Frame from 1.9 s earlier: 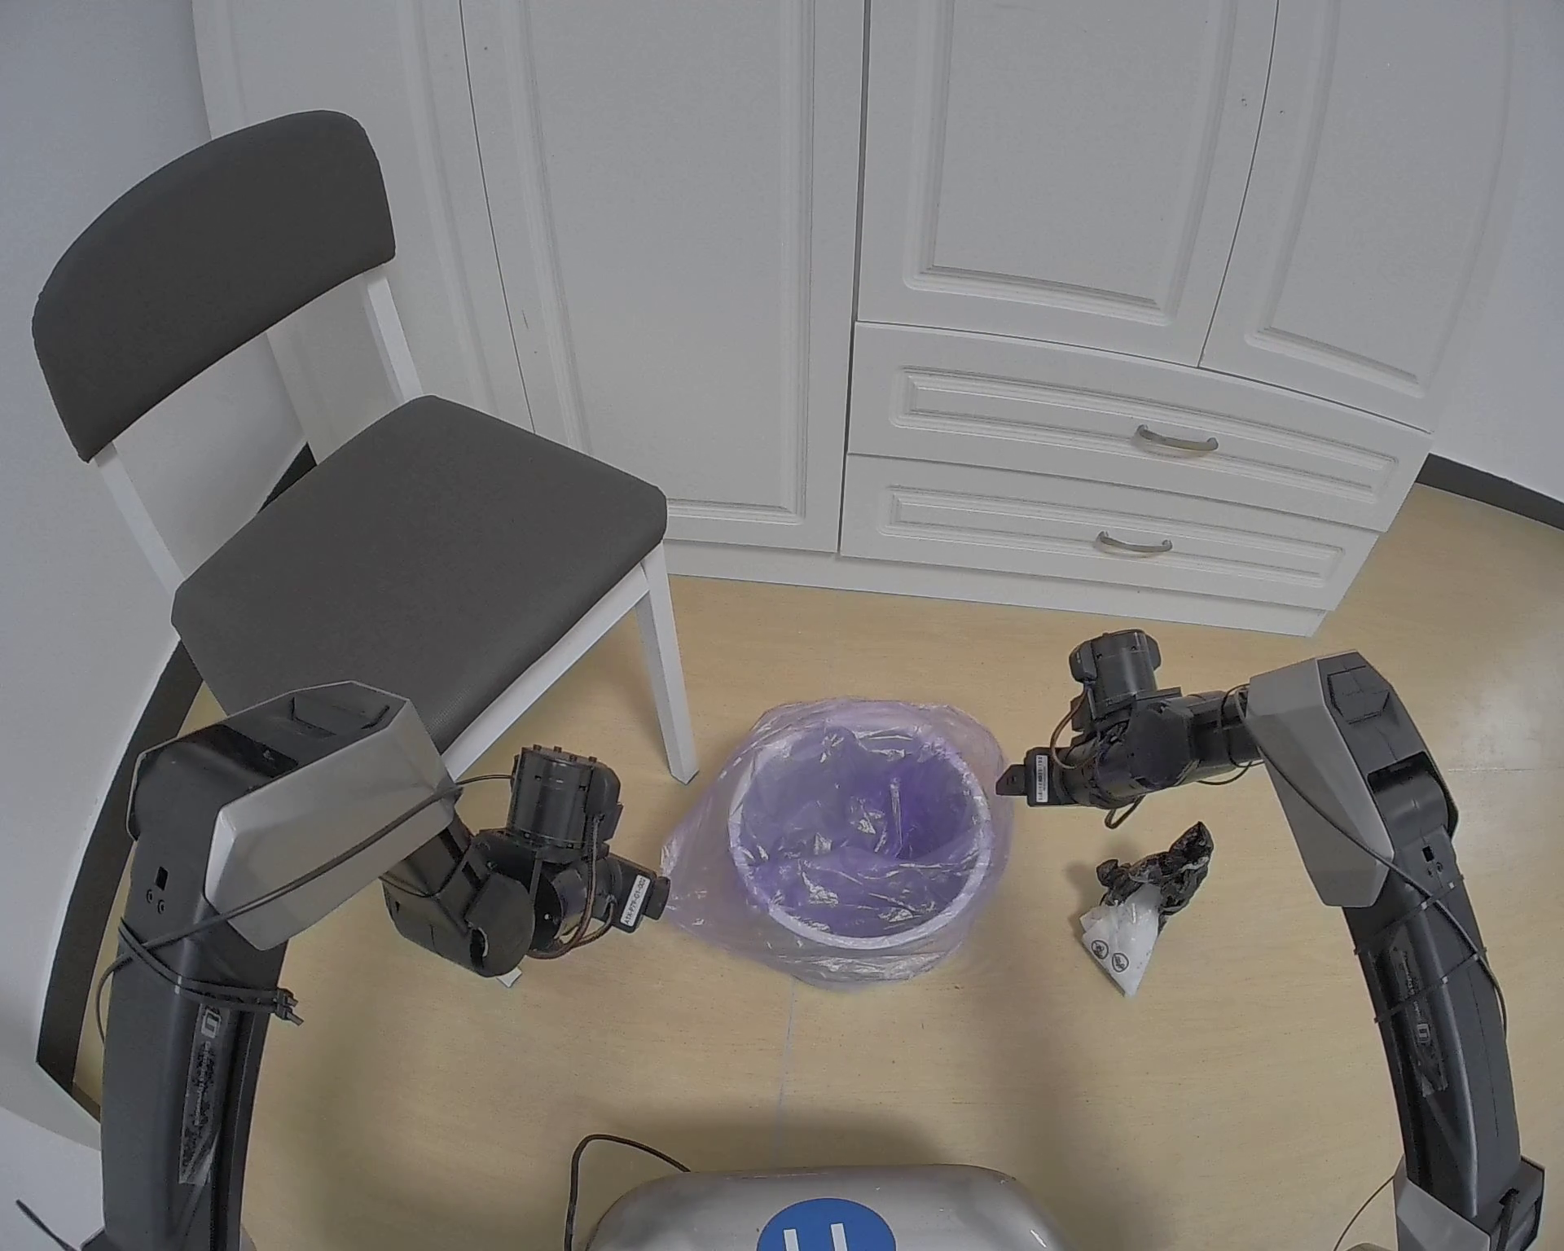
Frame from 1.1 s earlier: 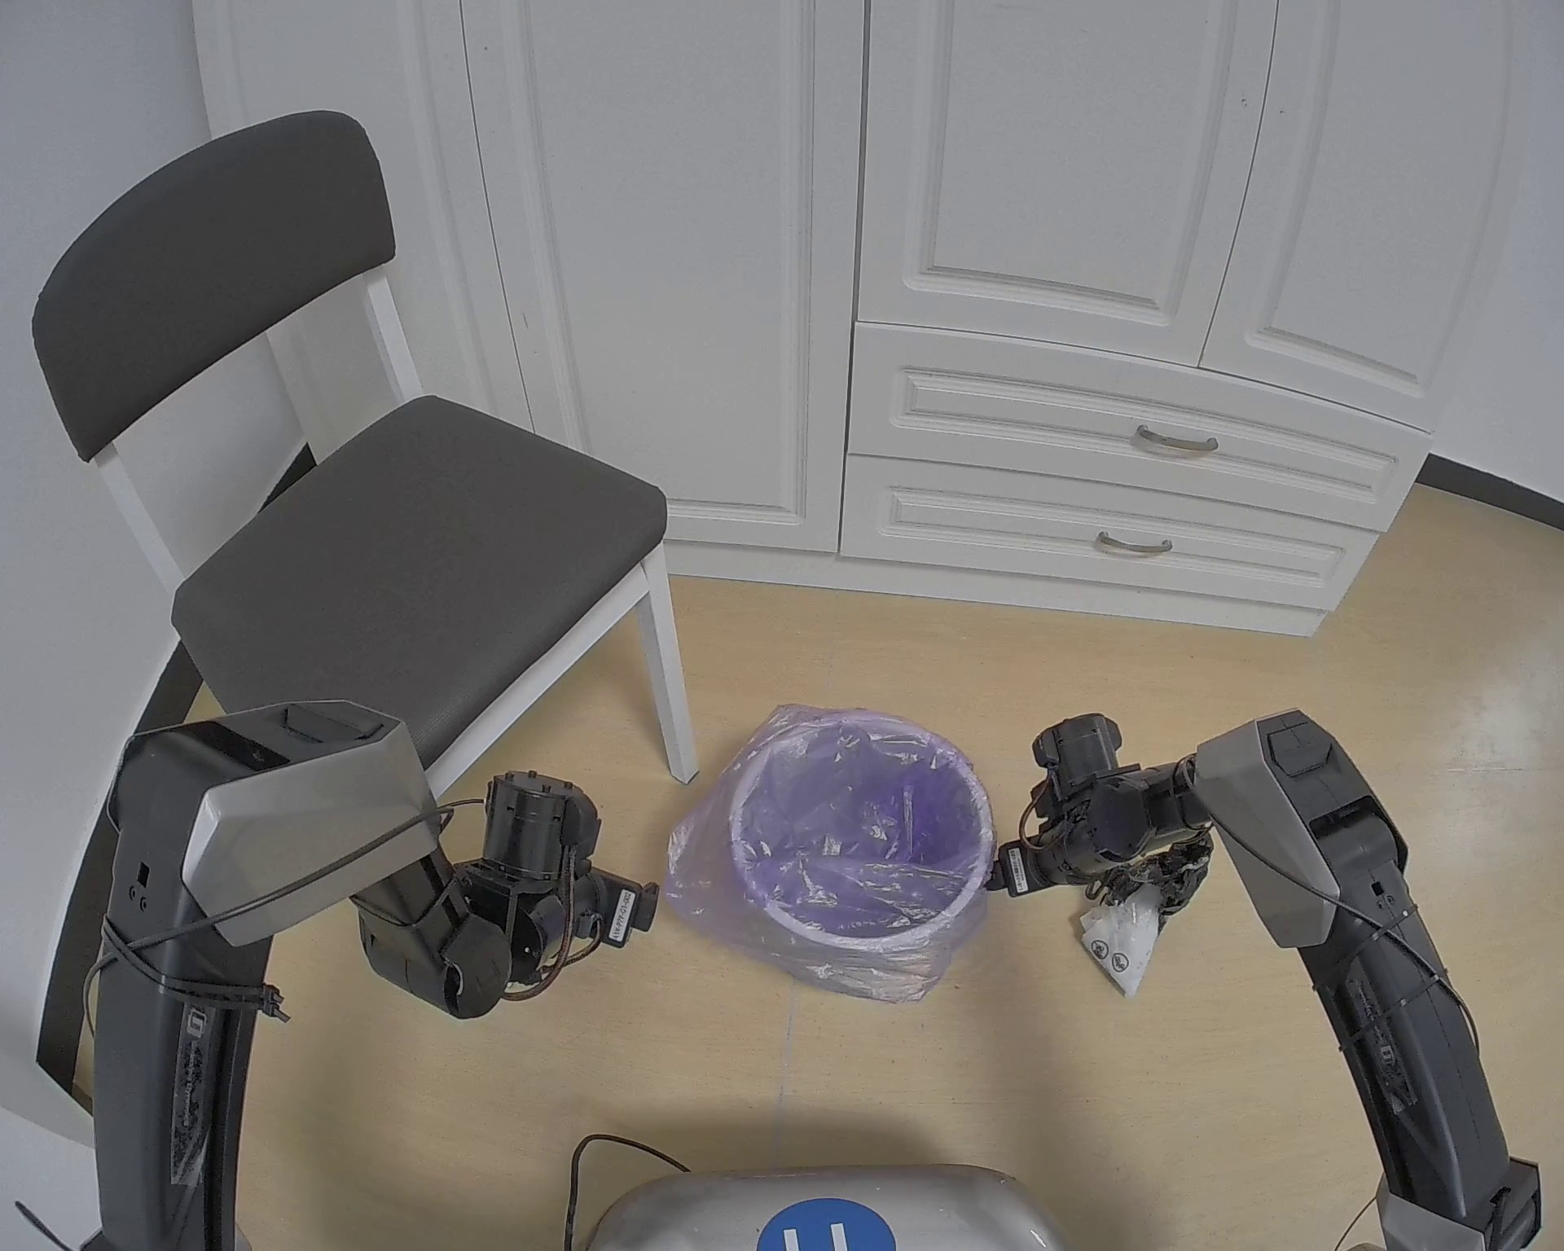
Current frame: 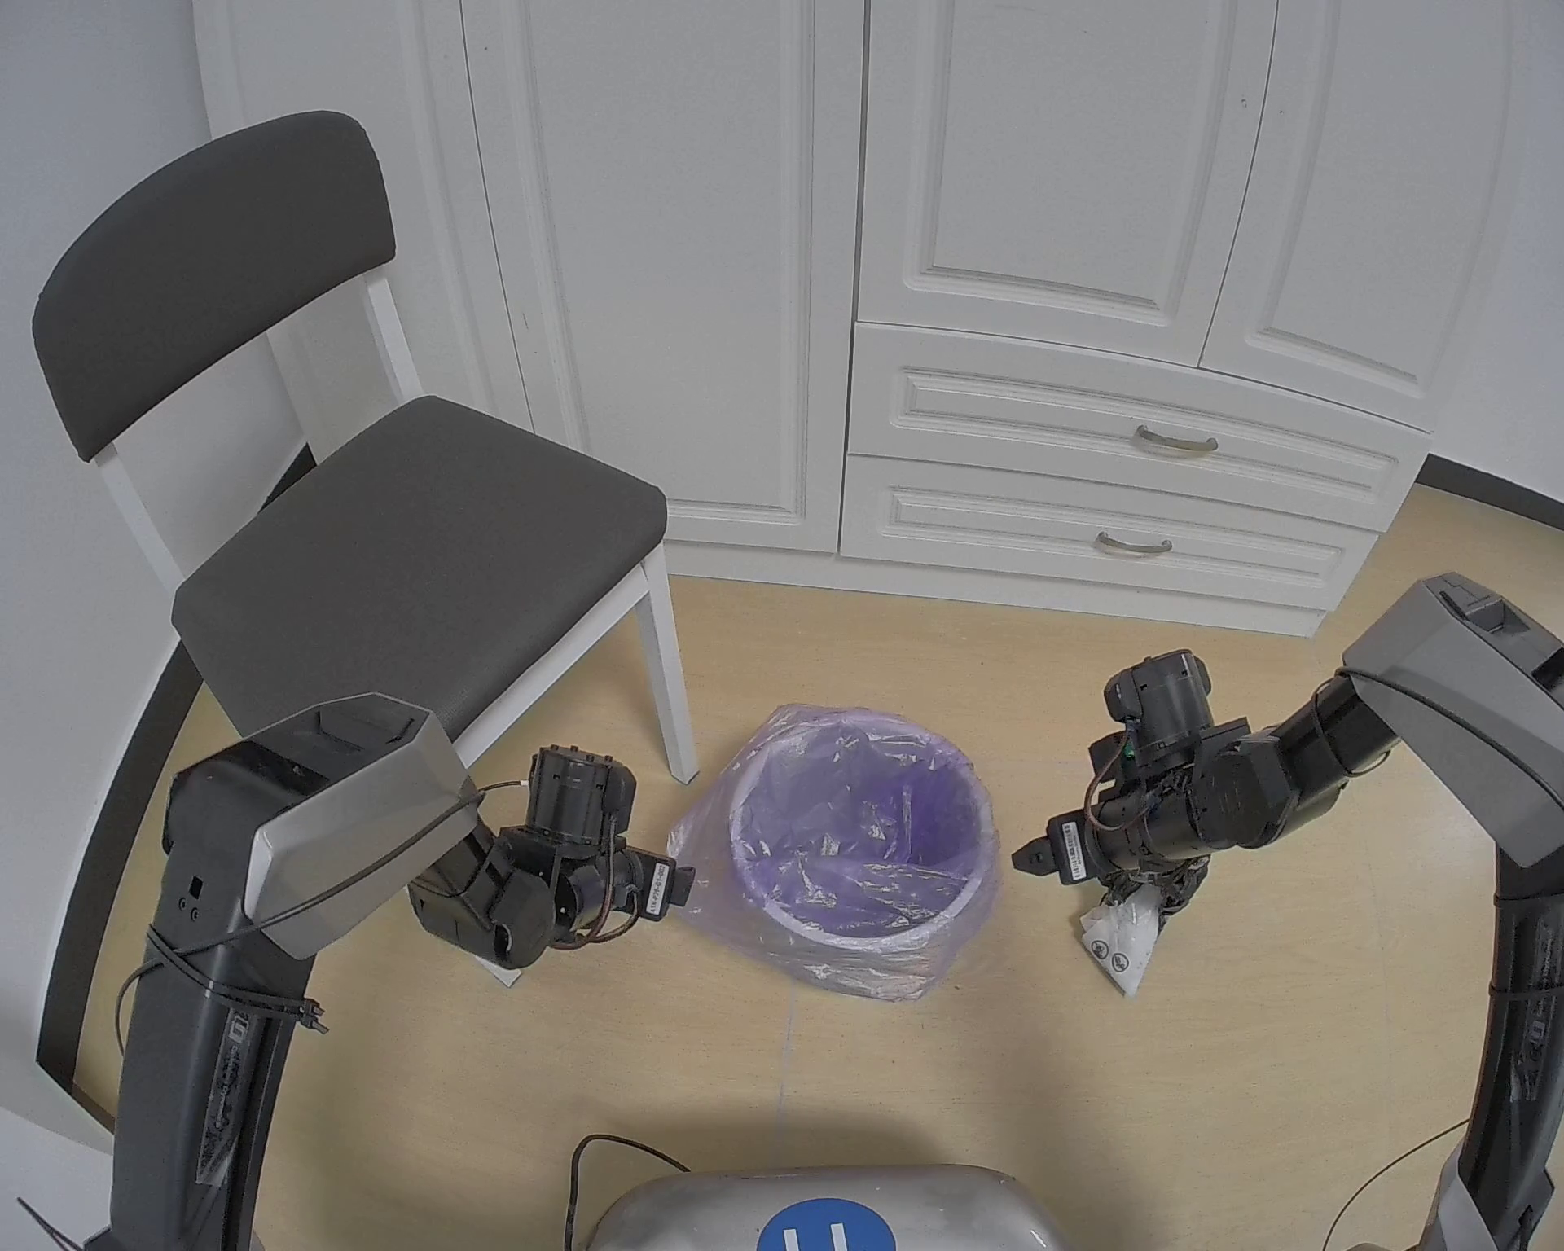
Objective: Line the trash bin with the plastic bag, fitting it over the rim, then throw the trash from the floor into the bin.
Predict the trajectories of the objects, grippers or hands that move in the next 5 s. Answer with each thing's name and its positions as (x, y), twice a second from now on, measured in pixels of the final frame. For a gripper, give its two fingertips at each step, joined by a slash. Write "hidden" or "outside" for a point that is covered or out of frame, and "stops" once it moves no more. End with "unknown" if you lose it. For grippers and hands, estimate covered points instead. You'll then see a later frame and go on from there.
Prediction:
purple plastic bag: (841, 853) (845, 850) (848, 853) (855, 860) (882, 862) (877, 860) (873, 860) (873, 860) (869, 859) (866, 863) (864, 877)
robot's left gripper: (590, 842)/(687, 870) (627, 806)/(715, 841) (630, 846)/(709, 886) (664, 867)/(740, 909) (715, 864)/(792, 914) (666, 845)/(747, 895) (638, 858)/(726, 913) (564, 842)/(673, 890) (439, 807)/(563, 852) (427, 804)/(552, 849) (415, 800)/(542, 845)
robot's right gripper: (1026, 860)/(1121, 831) (1005, 856)/(1104, 814) (978, 895)/(1077, 843) (970, 927)/(1067, 869) (996, 909)/(1091, 849) (977, 885)/(1072, 825) (931, 866)/(1024, 803) (888, 905)/(962, 836) (886, 909)/(954, 848) (922, 889)/(928, 884) (944, 926)/(947, 922)

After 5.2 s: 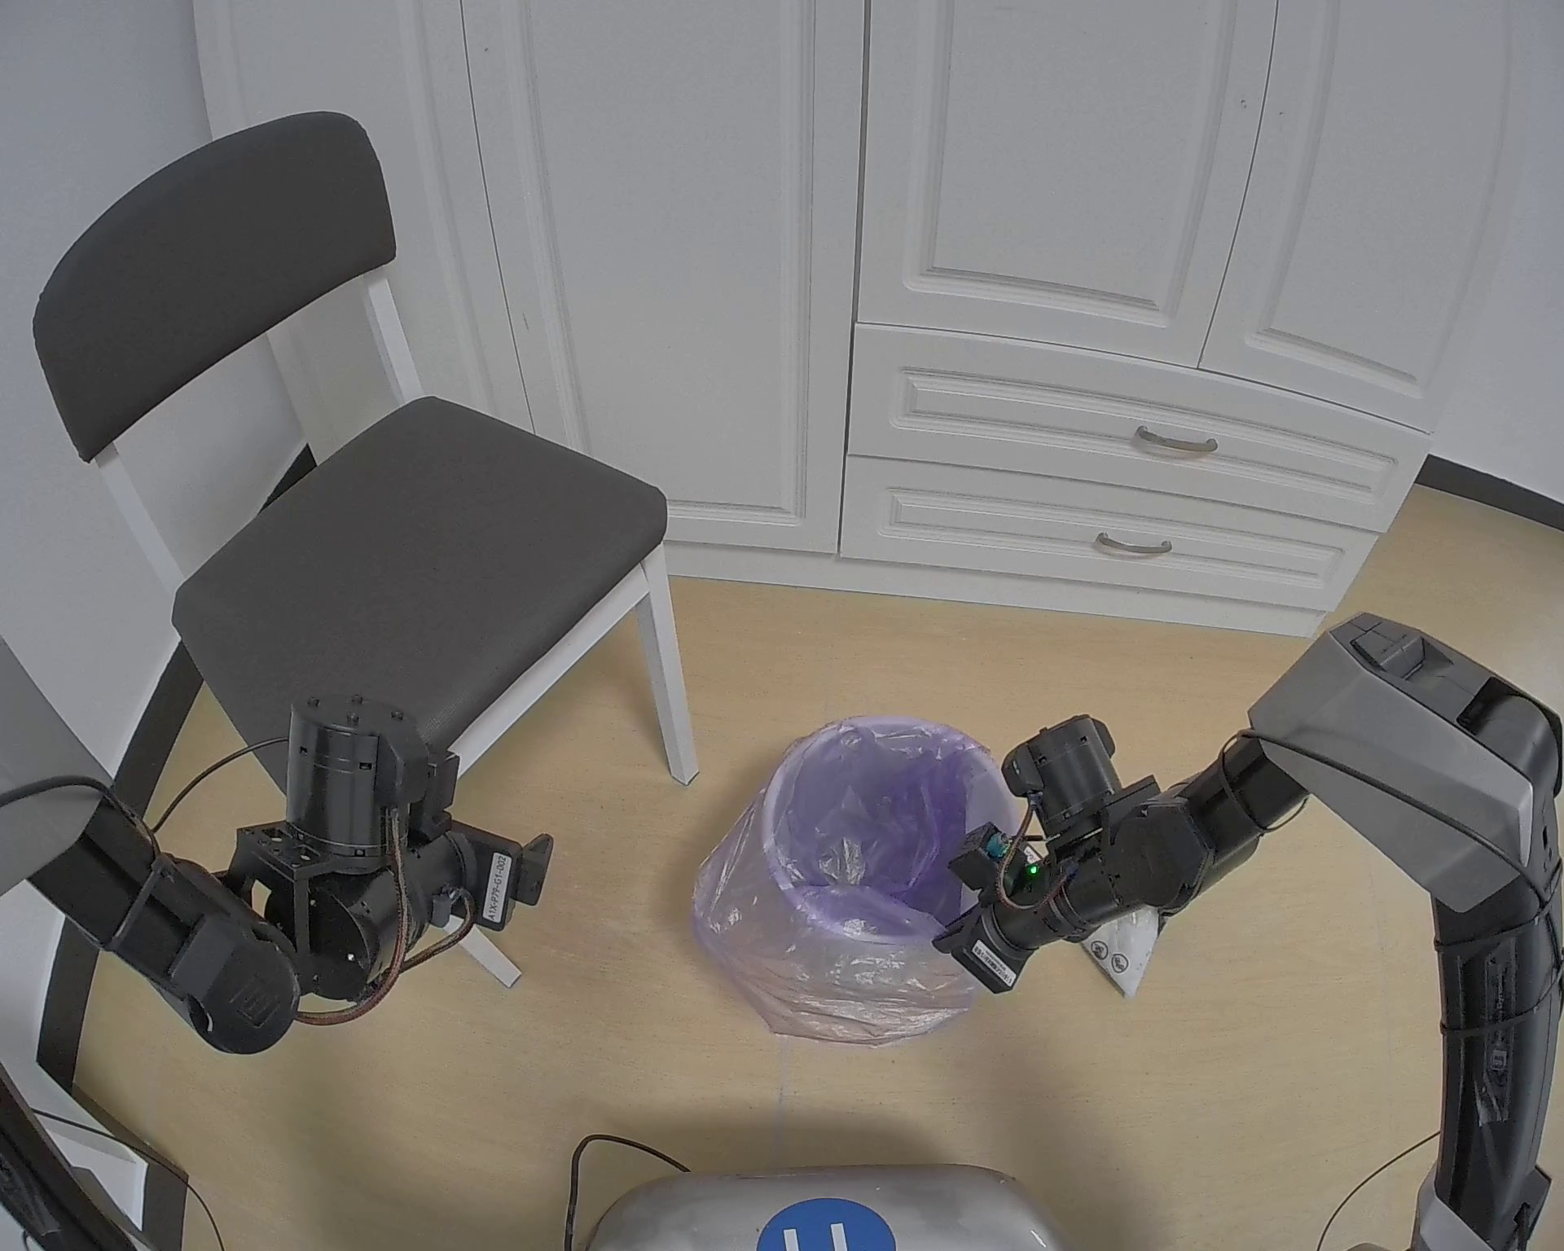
purple plastic bag: (863, 882) (863, 881) (863, 880) (886, 867) (904, 860) (902, 865) (900, 865) (889, 867) stops
robot's left gripper: (413, 795)/(541, 839) (422, 798)/(553, 840) (465, 789)/(598, 818) (456, 823)/(588, 843) (446, 857)/(575, 875) (441, 873)/(570, 889) (441, 885)/(569, 901) (442, 885)/(570, 901) (445, 883)/(573, 898) (448, 888)/(576, 905) (465, 892)/(593, 911)
robot's right gripper: (942, 945)/(944, 940) (935, 980)/(938, 976) (966, 952)/(970, 948) (1039, 850)/(1042, 847) (1048, 809)/(1052, 807) (1025, 866)/(1084, 808) (1073, 824)/(1132, 768) (1071, 847)/(1132, 796) (1014, 873)/(1077, 818) (998, 897)/(1061, 843) (1048, 863)/(1114, 807)

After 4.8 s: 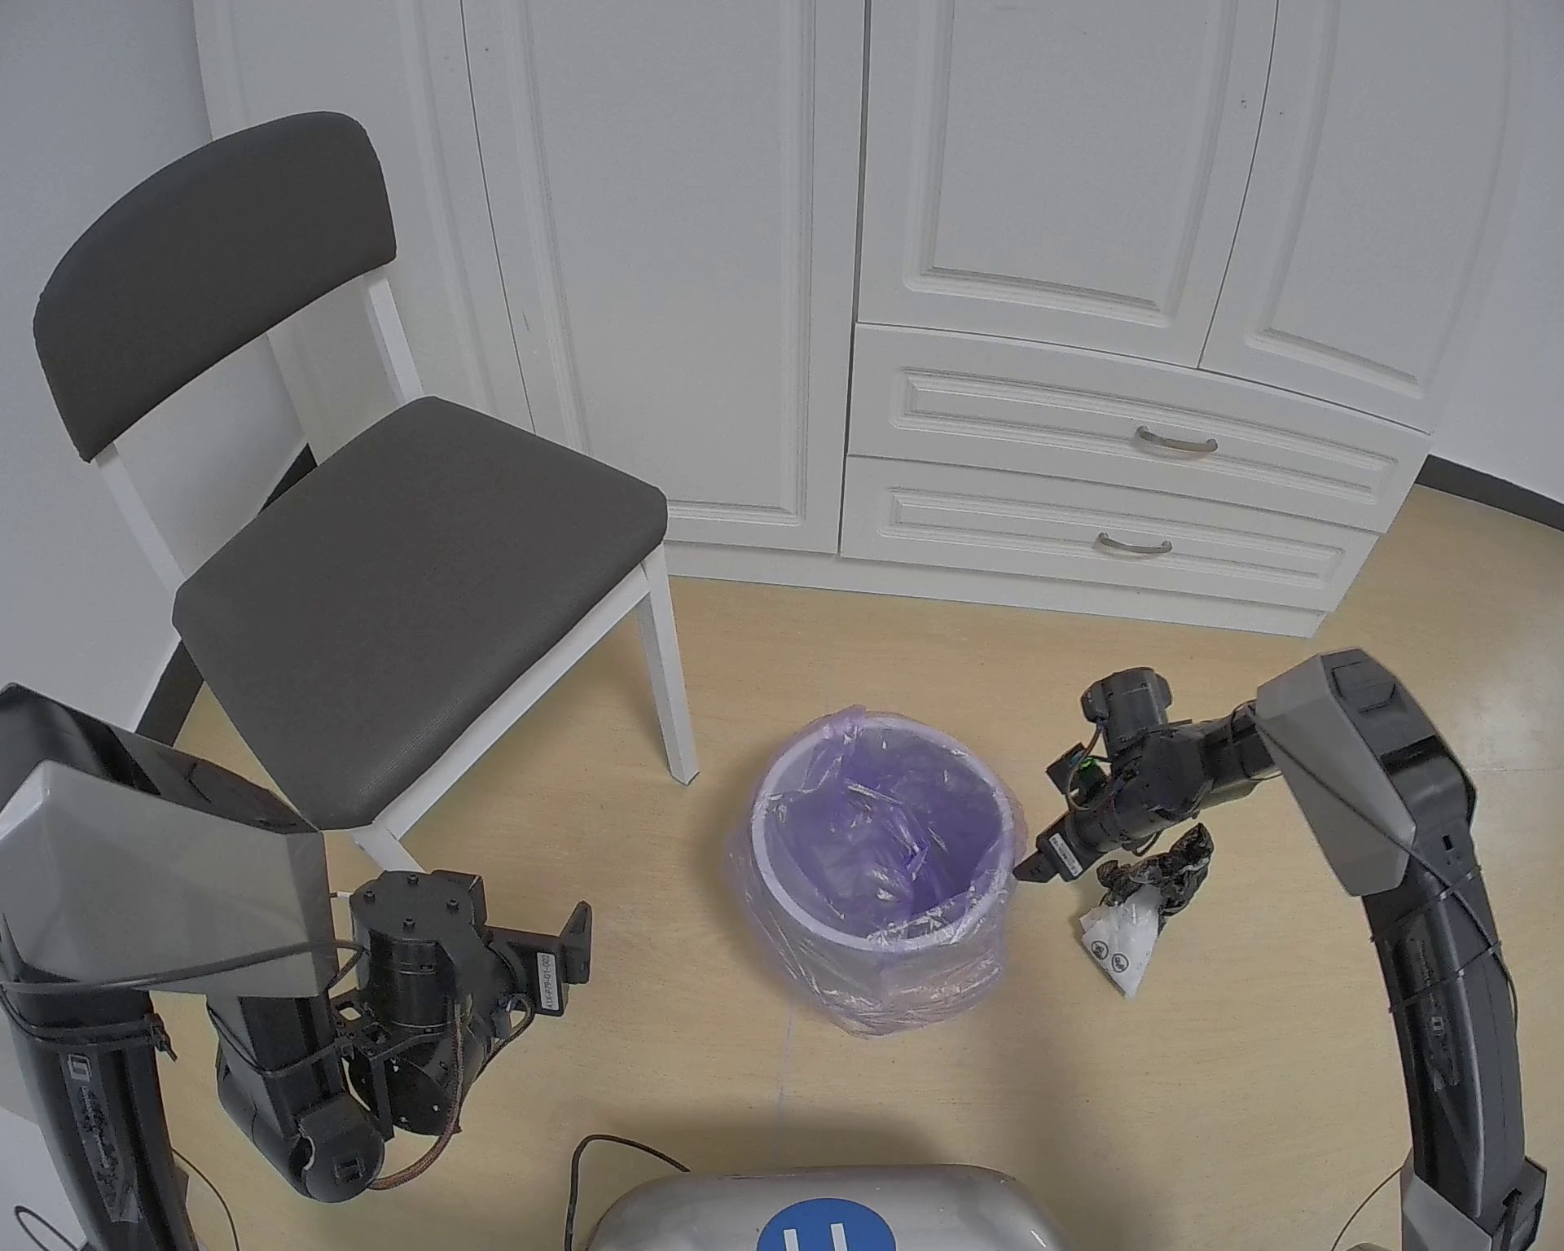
robot's left gripper: (452, 890)/(580, 908) (484, 904)/(609, 923) (524, 899)/(639, 924) (590, 836)/(693, 867) (651, 807)/(745, 839) (667, 827)/(753, 858) (647, 829)/(733, 855) (634, 812)/(729, 827) (571, 858)/(676, 884) (466, 860)/(598, 895) (343, 790)/(480, 817)
robot's right gripper: (1022, 872)/(1087, 816) (1068, 847)/(1146, 801) (1088, 807)/(1172, 775) (1105, 778)/(1190, 749) (1114, 770)/(1196, 744) (1120, 774)/(1200, 750) (1114, 787)/(1194, 762) (1122, 778)/(1203, 754) (1148, 759)/(1229, 733) (1173, 773)/(1256, 771) (1172, 790)/(1249, 804)

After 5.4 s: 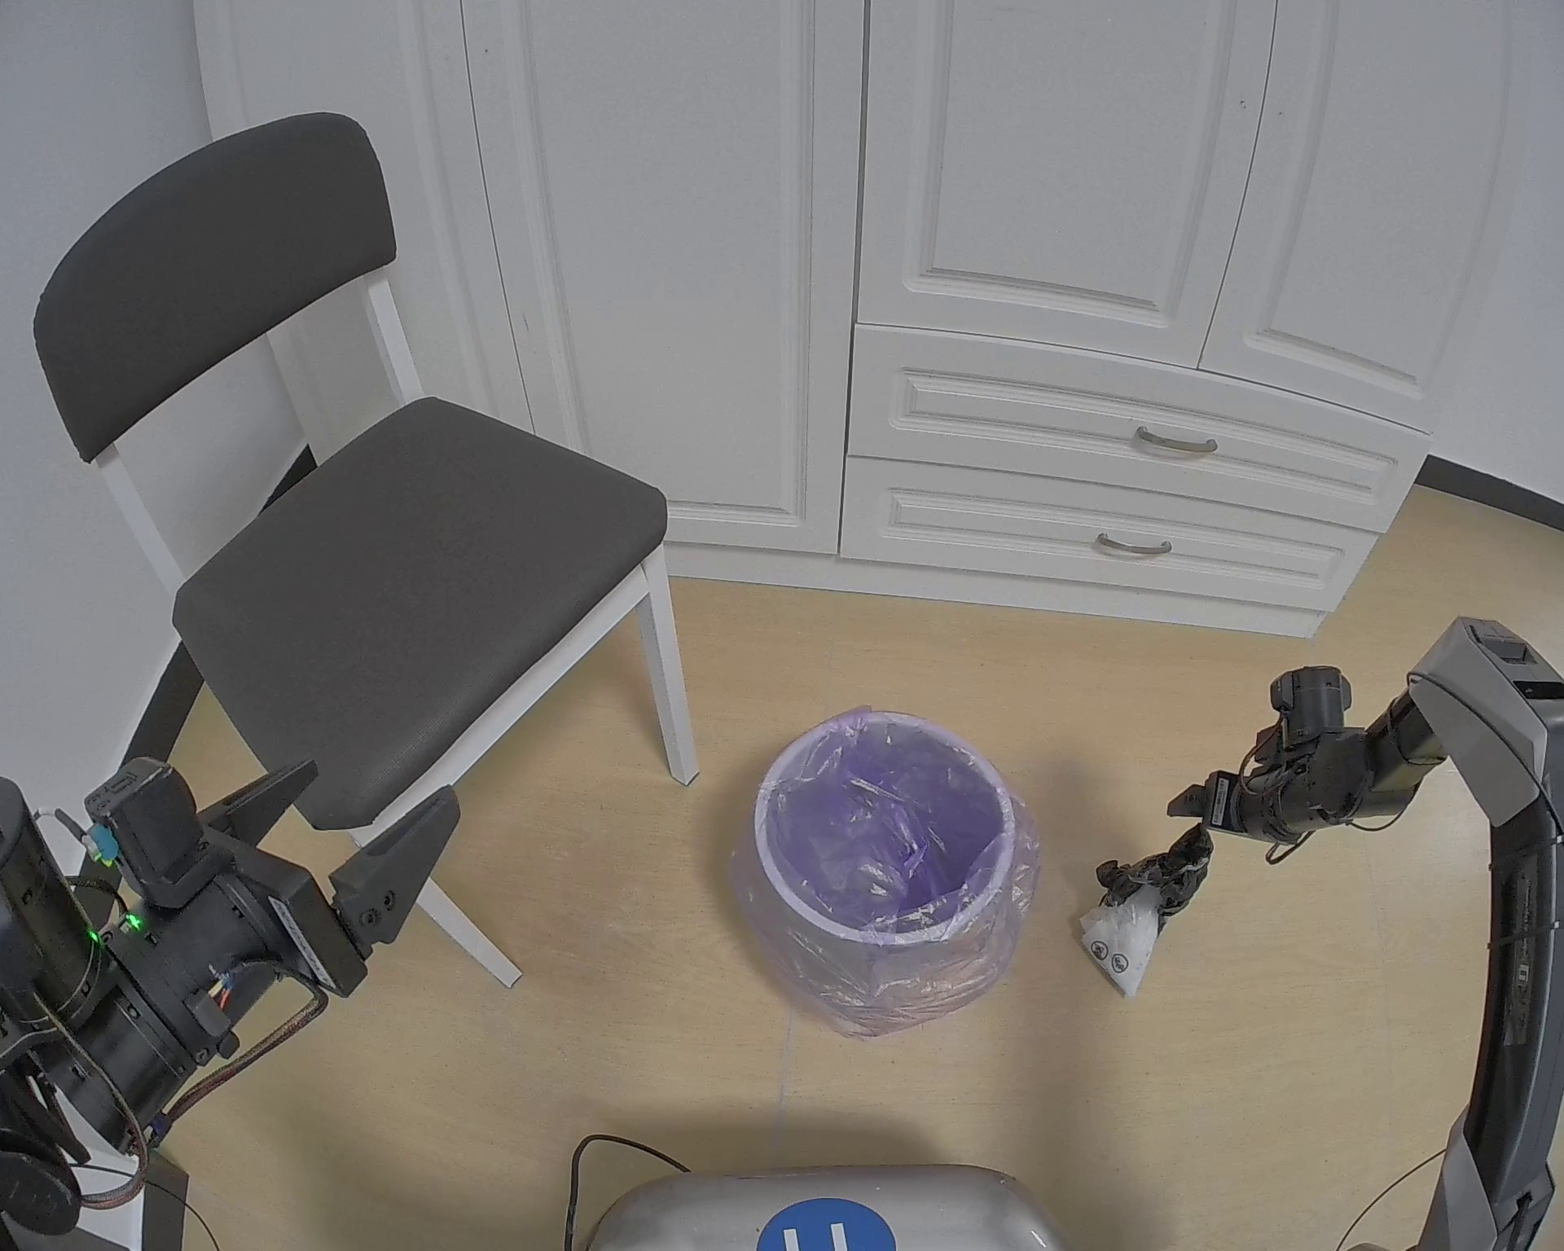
crumpled black and white trash: (1144, 904) (1144, 904) (1144, 904) (1144, 904) (1143, 906) (1145, 901) (1171, 866) (1163, 724) (1033, 652) (904, 762) (889, 814)
robot's left gripper: (311, 767)/(446, 796) (259, 737)/(401, 798) (221, 712)/(361, 775) (220, 716)/(359, 779) (219, 714)/(358, 777) (218, 712)/(360, 782) (207, 702)/(351, 776) (193, 693)/(338, 773) (176, 692)/(325, 781) (138, 694)/(290, 794) (133, 704)/(285, 805)
robot's right gripper: (1176, 812)/(1250, 829) (1163, 831)/(1236, 849) (1161, 840)/(1235, 856) (1146, 871)/(1222, 883) (1152, 872)/(1214, 883) (1184, 875)/(1188, 875) (1207, 827)/(1212, 827) (1216, 699)/(1221, 698) (1096, 627)/(1102, 625) (948, 766)/(954, 763) (935, 815)/(941, 812)

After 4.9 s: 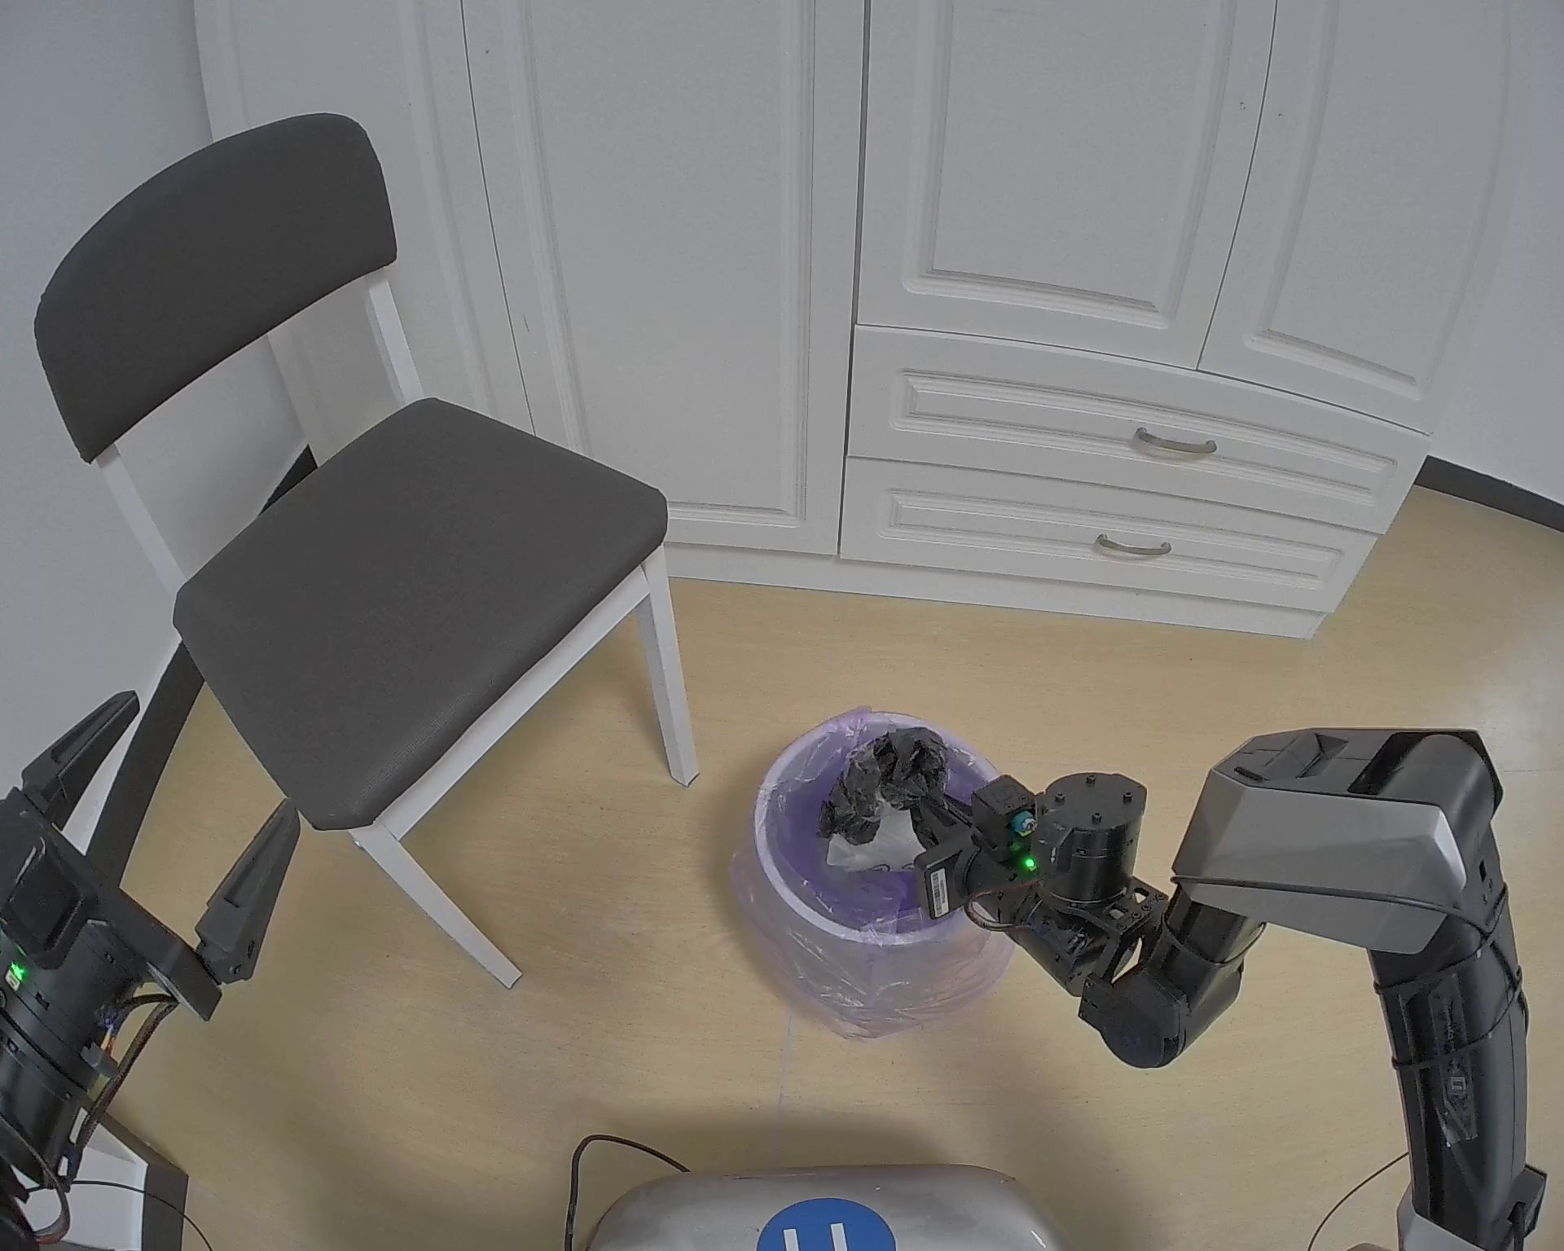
crumpled black and white trash: (882, 799) (916, 872) (883, 853) (849, 834) (863, 861) (880, 829) (886, 842) (876, 831) (870, 825) (871, 838) (861, 843)
robot's right gripper: (929, 802)/(935, 799) (961, 891)/(966, 888) (925, 856)/(931, 854) (858, 801)/(863, 801) (908, 883)/(913, 882) (915, 816)/(921, 815) (929, 840)/(934, 839) (900, 827)/(905, 827) (910, 847)/(915, 846) (906, 831)/(912, 830) (862, 834)/(950, 824)

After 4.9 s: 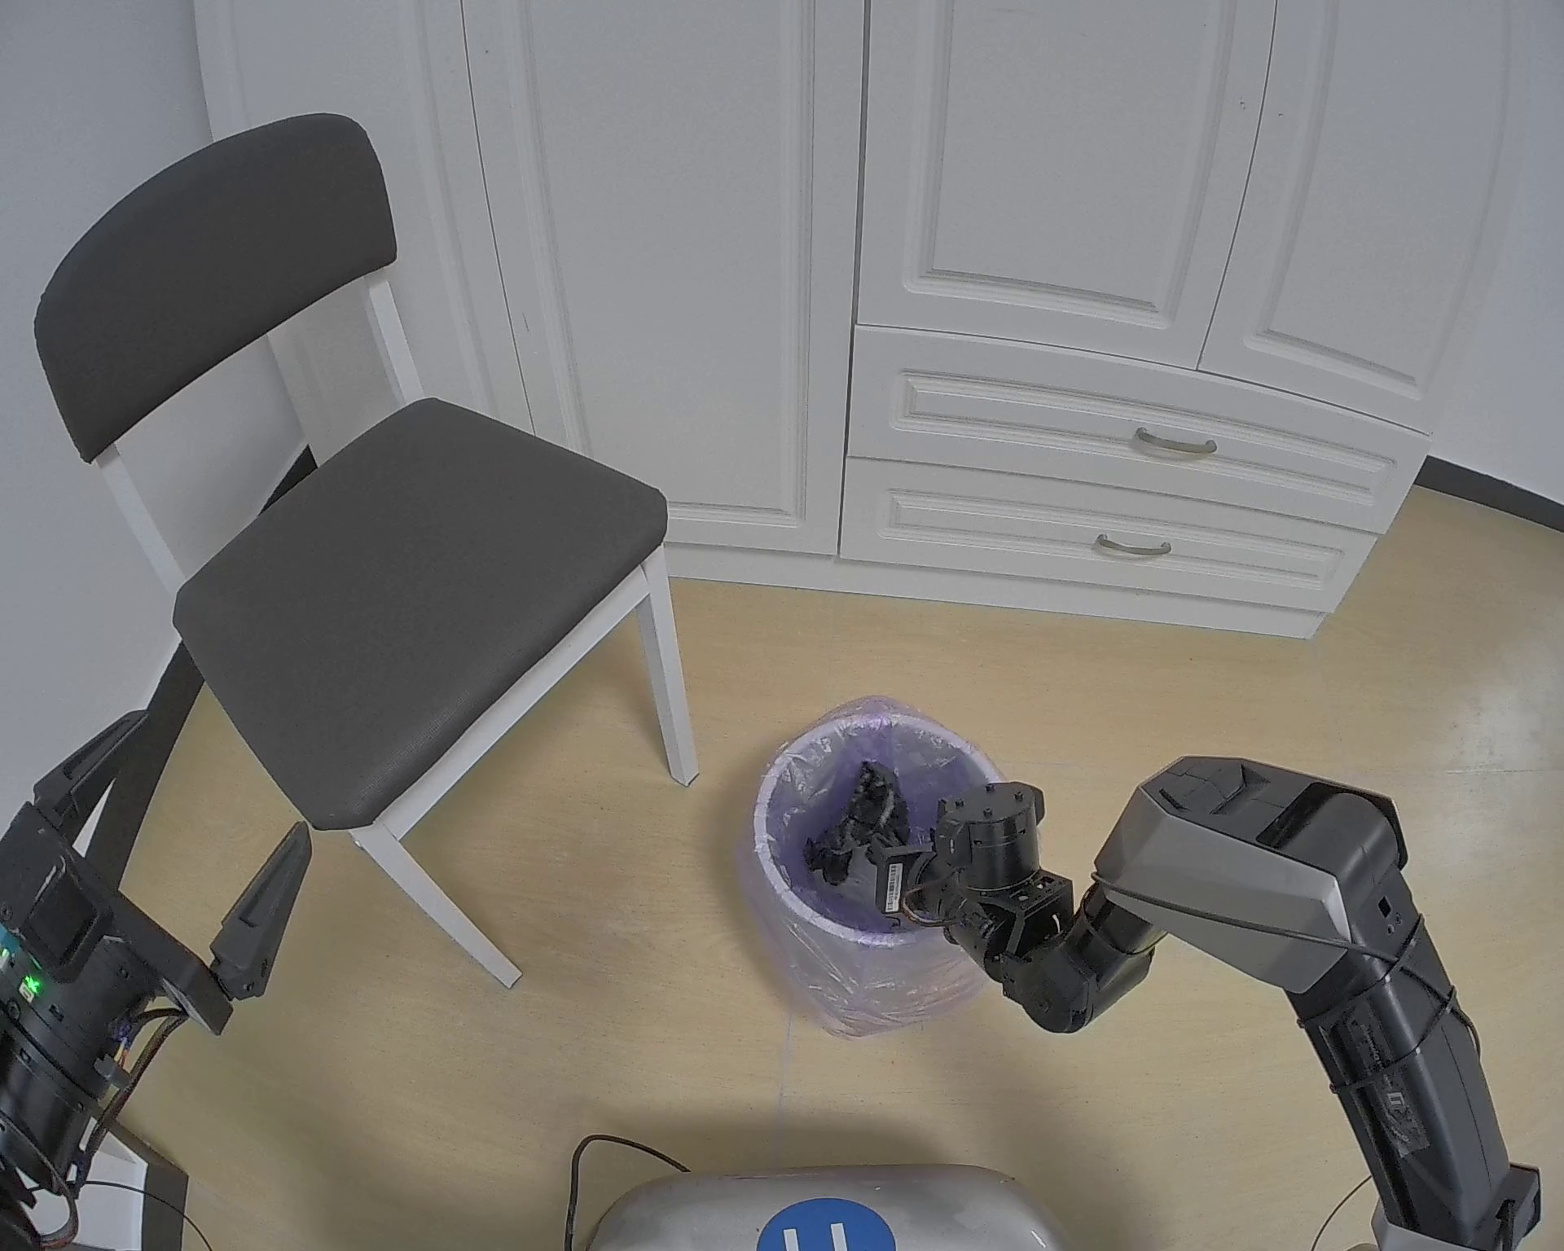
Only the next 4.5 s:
robot's left gripper: (145, 722)/(297, 828) (147, 727)/(300, 833) (159, 746)/(310, 855) (187, 783)/(336, 894) (200, 799)/(348, 912) (215, 809)/(361, 922) (237, 826)/(381, 939) (246, 836)/(389, 949) (246, 837)/(388, 950) (249, 856)/(391, 963)
robot's right gripper: (881, 838)/(935, 832) (865, 793)/(969, 783) (1032, 745)/(1141, 695) (1146, 739)/(1238, 687) (1076, 845)/(1156, 799) (1043, 831)/(1123, 813) (1016, 821)/(1093, 807) (989, 859)/(1064, 845) (1014, 831)/(1091, 823) (1094, 846)/(1175, 833)

